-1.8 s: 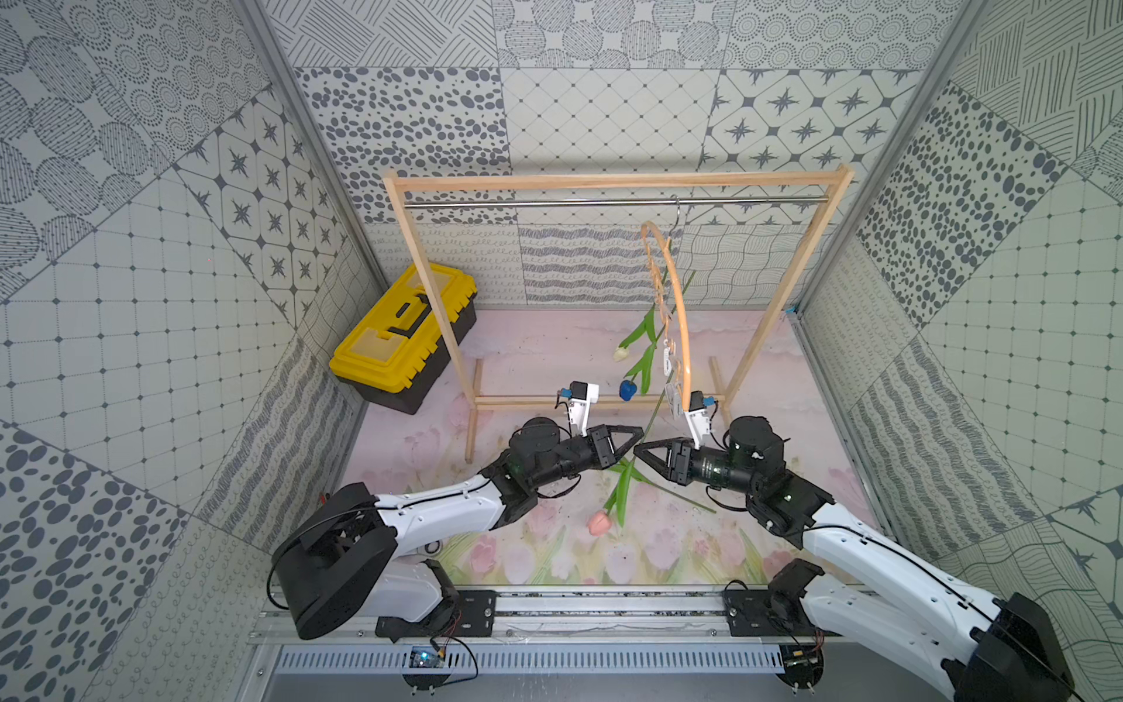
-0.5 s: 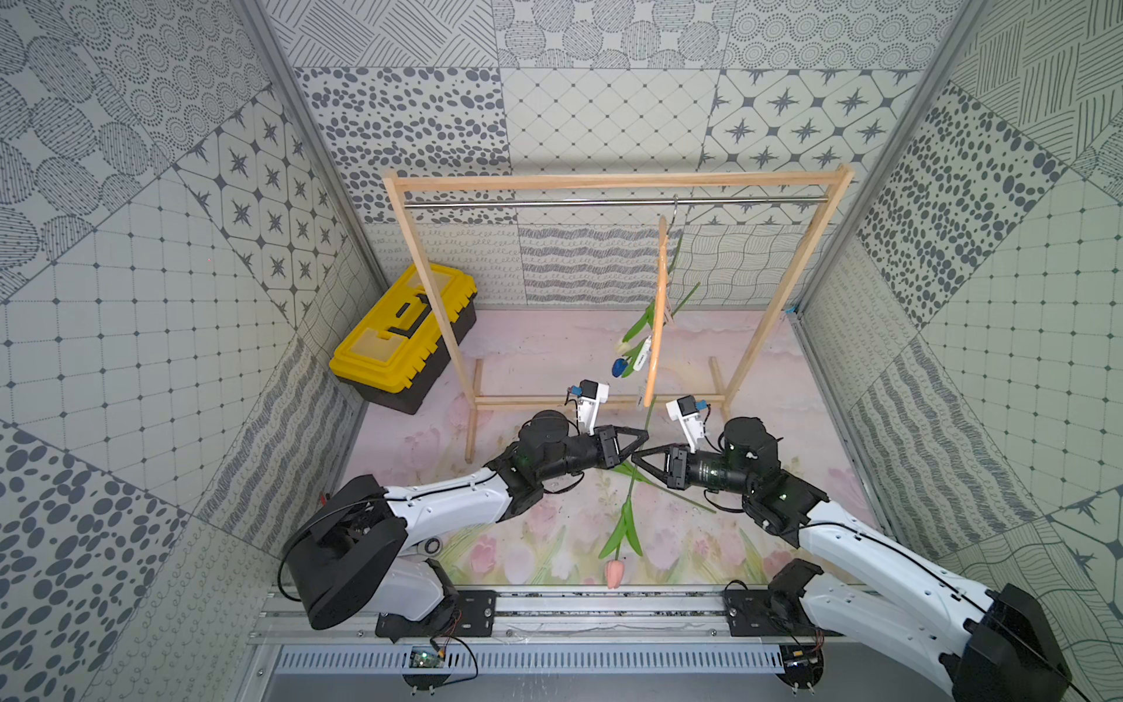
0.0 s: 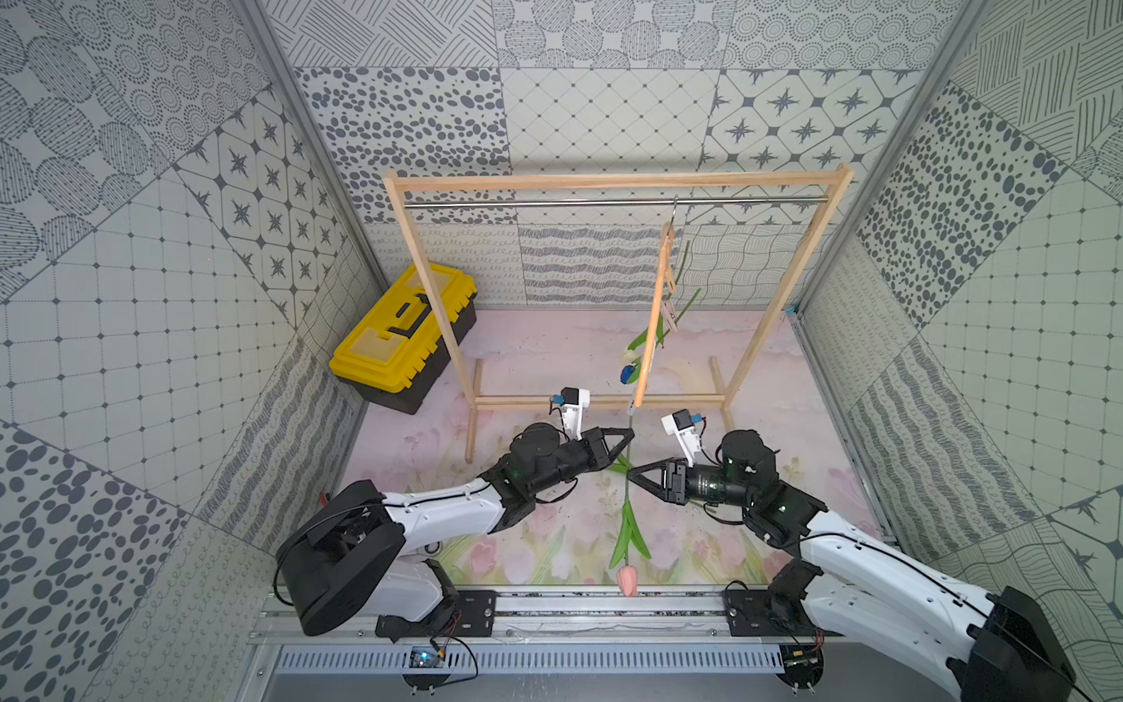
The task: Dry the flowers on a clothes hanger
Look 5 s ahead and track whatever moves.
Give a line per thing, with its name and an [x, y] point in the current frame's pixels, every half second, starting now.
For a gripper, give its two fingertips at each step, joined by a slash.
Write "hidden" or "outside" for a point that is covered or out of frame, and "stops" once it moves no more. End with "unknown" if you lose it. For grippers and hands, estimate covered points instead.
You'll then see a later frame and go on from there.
pink tulip: [628, 525] [630, 518] [645, 490] [667, 449] [654, 439] stops
white tulip: [656, 319] [658, 316] [665, 314] [672, 316] [676, 314] [654, 316] [645, 316] [641, 317] [637, 319] [634, 319] [642, 314]
robot's left gripper: [632, 434]/[632, 434] [626, 427]/[626, 427] [601, 409]/[622, 409] [589, 360]/[610, 368] [614, 338]/[627, 354] [635, 346]/[643, 362] [645, 352]/[648, 360] [651, 356]/[656, 367] [656, 353]/[660, 364] [663, 358]/[668, 368] [663, 359]/[667, 364]
robot's right gripper: [628, 476]/[632, 475] [623, 486]/[624, 485] [657, 463]/[658, 463] [666, 423]/[667, 423] [654, 408]/[655, 408] [649, 403]/[651, 403] [652, 403]/[654, 403] [653, 406]/[654, 405] [652, 406]/[654, 406] [653, 406]/[654, 406] [662, 401]/[664, 401]

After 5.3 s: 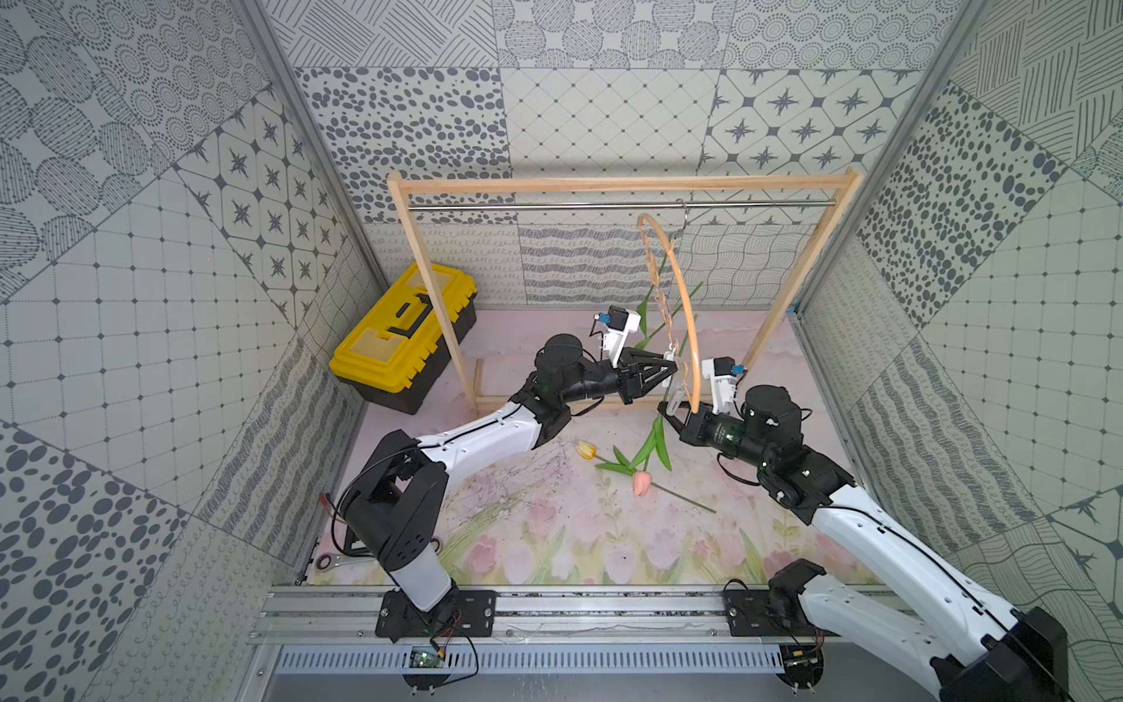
pink tulip: [656, 433] [658, 430] [649, 428] [649, 428] [649, 427] [656, 401] [660, 377] [652, 380] [647, 384] [654, 390] [660, 387]
robot's left gripper: [672, 363]/[677, 368] [672, 359]/[677, 363] [671, 358]/[676, 362] [671, 358]/[677, 362] [670, 358]/[675, 362] [659, 359]/[675, 370] [609, 382]/[633, 396] [631, 463]/[646, 490] [661, 469]/[665, 494] [668, 484]/[668, 485] [664, 481]/[664, 482]
robot's right gripper: [658, 407]/[660, 407] [667, 402]/[668, 402] [655, 398]/[656, 398] [657, 399]/[658, 399] [655, 395]/[656, 395] [660, 406]/[677, 409] [716, 438]/[741, 450] [722, 438]/[743, 452] stops

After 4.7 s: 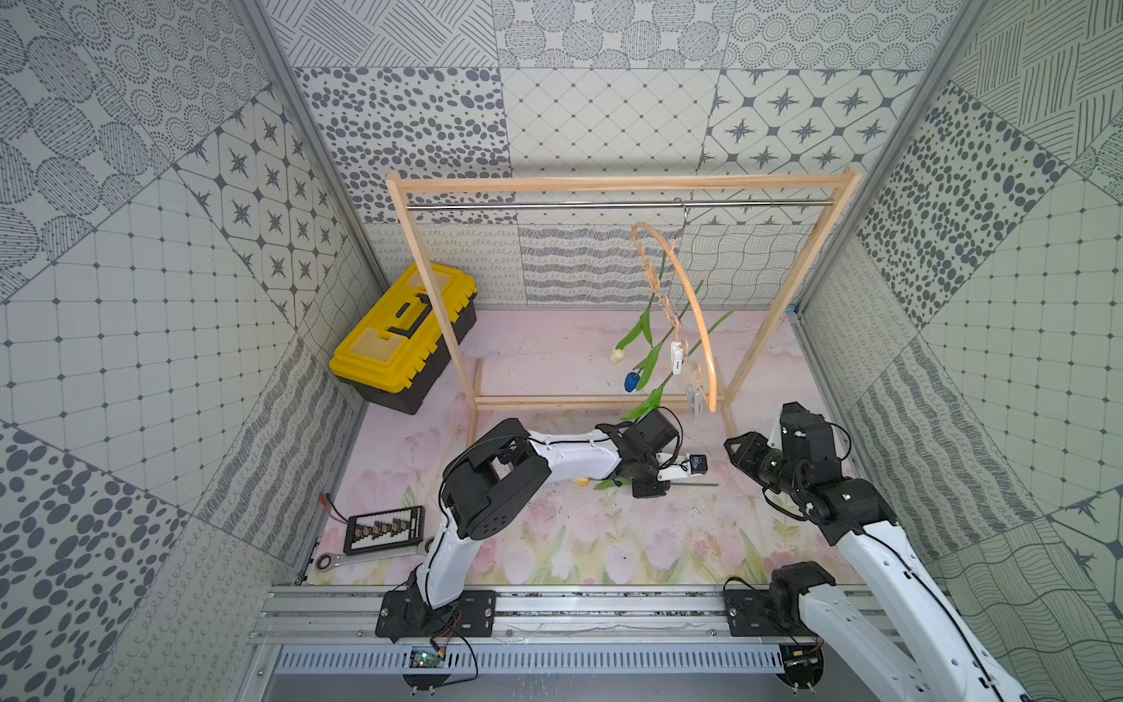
pink tulip: [656, 393] [663, 383] [656, 376] [628, 369] [663, 381] [644, 370] [626, 363] [611, 362] [616, 376] stops
yellow tulip: [628, 481] [621, 477] [621, 469] [636, 484] [651, 481] [638, 483] [630, 484] [630, 484] [634, 490] [663, 503] [664, 497]
orange clothes hanger with pegs: [681, 307] [674, 304] [684, 307] [668, 300] [672, 307] [656, 302] [646, 297] stops
blue tulip: [649, 358] [626, 347] [651, 358] [632, 346] [668, 354] [655, 348] [645, 342] [642, 335] [660, 354] [652, 345] [653, 347]
white tulip: [639, 323] [621, 312] [633, 326] [628, 314] [669, 325] [675, 323] [682, 322] [690, 323] [695, 339] [696, 327] [693, 328]
robot's left gripper: [667, 478]/[667, 488] [662, 477]/[662, 478] [655, 443]/[656, 443] [649, 444]/[649, 444] [657, 433]/[658, 433] [660, 434]/[661, 434] [624, 421]/[634, 421] [572, 437]/[584, 438] [551, 433]/[562, 433] [515, 412]/[549, 411] [531, 375]/[565, 387]
robot's right gripper: [727, 442]/[738, 451] [725, 442]/[735, 450] [700, 453]/[708, 458] [665, 458]/[674, 462] [657, 458]/[664, 461] [658, 450]/[666, 454] [648, 448]/[661, 454] [637, 451]/[647, 454] [644, 455]/[645, 456] [672, 467]/[673, 468] [668, 450]/[669, 450]

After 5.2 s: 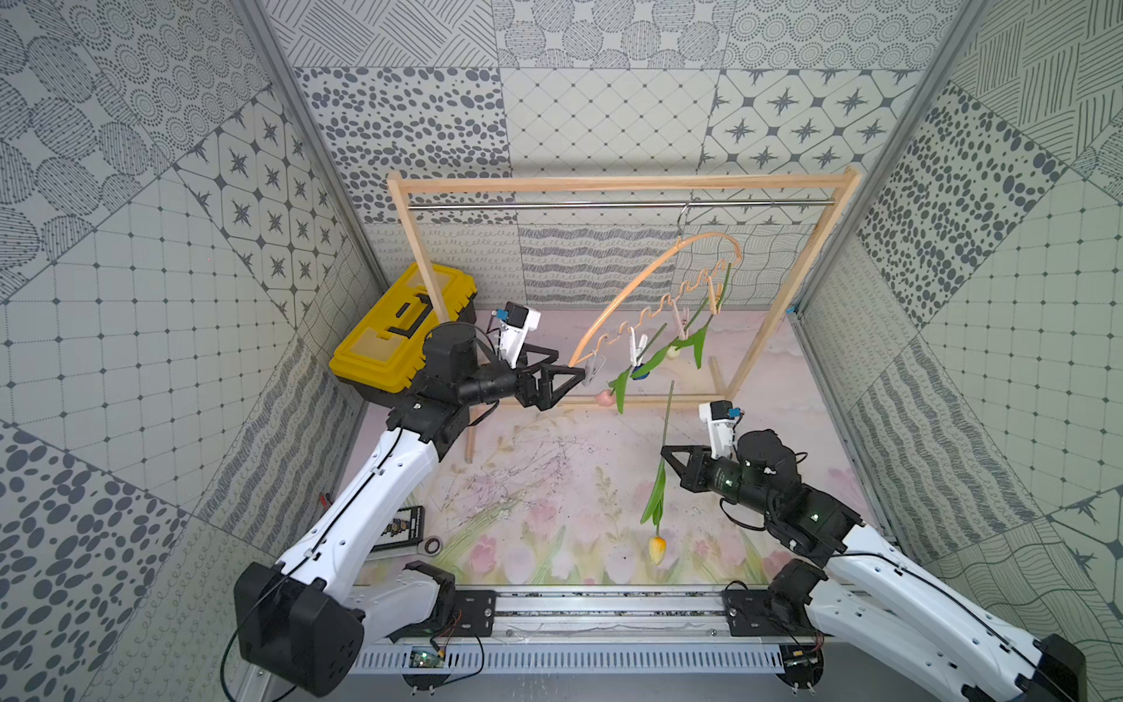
pink tulip: [623, 377] [628, 383] [644, 379] [638, 374] [650, 380] [657, 377] [658, 374] [665, 361] stops
yellow tulip: [658, 495] [660, 490] [663, 488] [663, 479] [663, 448] [666, 448] [669, 451] [677, 457] [667, 475] [662, 483] [657, 479]
orange clothes hanger with pegs: [653, 295] [660, 297] [667, 298] [668, 303] stops
white tulip: [698, 332] [698, 328] [684, 318] [678, 319] [670, 318] [665, 320] [670, 318] [667, 319] [651, 321] stops
robot's left gripper: [558, 355]/[583, 373] [595, 370]/[601, 394] [586, 394]/[593, 428] [602, 381]/[609, 405] [626, 370]/[628, 391] [658, 380]/[657, 401] [671, 389]/[670, 408] [675, 397]/[677, 408] [689, 405]/[691, 412] [693, 400]/[696, 408] [692, 397]/[695, 404]
robot's right gripper: [662, 451]/[663, 451] [663, 445]/[664, 445] [670, 445]/[670, 444] [669, 435]/[670, 435] [664, 399]/[665, 399] [666, 400]/[668, 400] [667, 404]/[668, 403] [683, 419]/[684, 419] [671, 438]/[672, 438] stops

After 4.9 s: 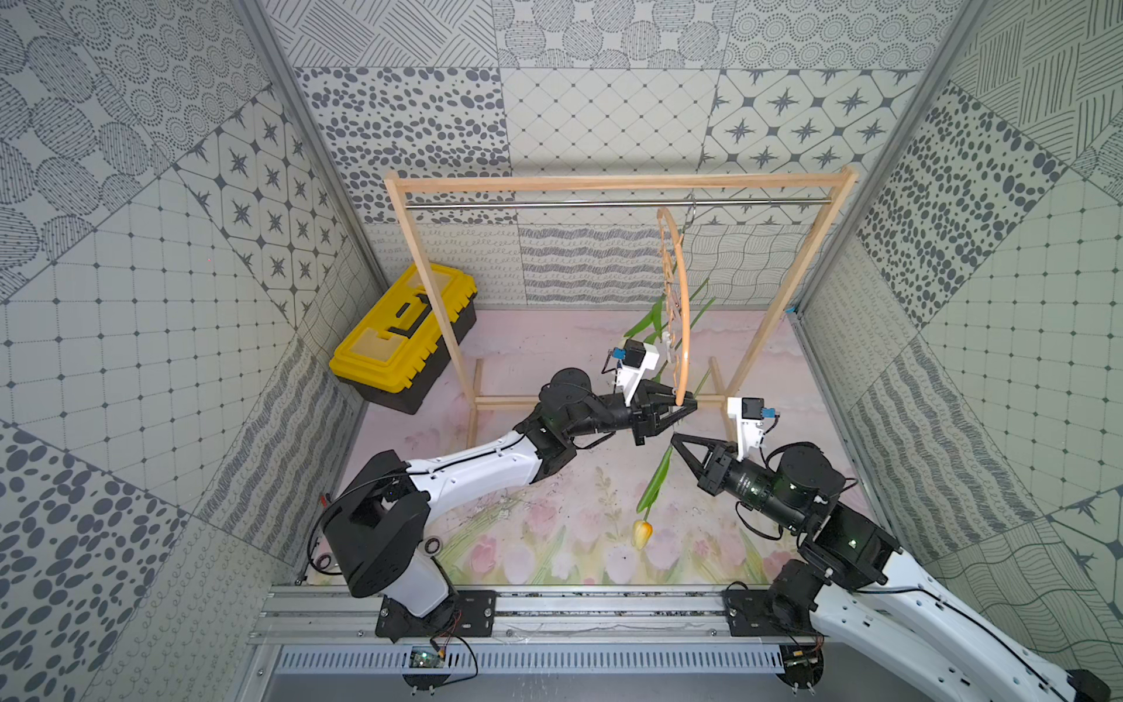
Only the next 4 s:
pink tulip: [667, 355] [667, 358] [668, 363] [663, 372] [651, 377] [647, 386] stops
yellow tulip: [658, 479] [653, 477] [655, 472] [650, 452] [635, 431] [629, 431] [618, 421] [608, 419] [600, 418]
white tulip: [651, 316] [652, 316] [654, 317] [657, 313] [664, 309] [678, 315] [686, 310] [696, 315] [700, 314]
robot's left gripper: [692, 397]/[695, 405] [691, 396]/[695, 403] [685, 397]/[694, 410] [658, 383]/[681, 412] [521, 369]/[571, 376] [378, 416]/[425, 395] [400, 435]/[444, 419] [425, 435]/[467, 423] [446, 412]/[487, 406]
robot's right gripper: [671, 439]/[672, 439] [666, 442]/[667, 441] [668, 438]/[669, 438] [677, 453]/[704, 454] [762, 405]/[802, 433] [780, 386]/[822, 415] [764, 406]/[805, 426] [725, 392]/[766, 397] [723, 395]/[764, 399]

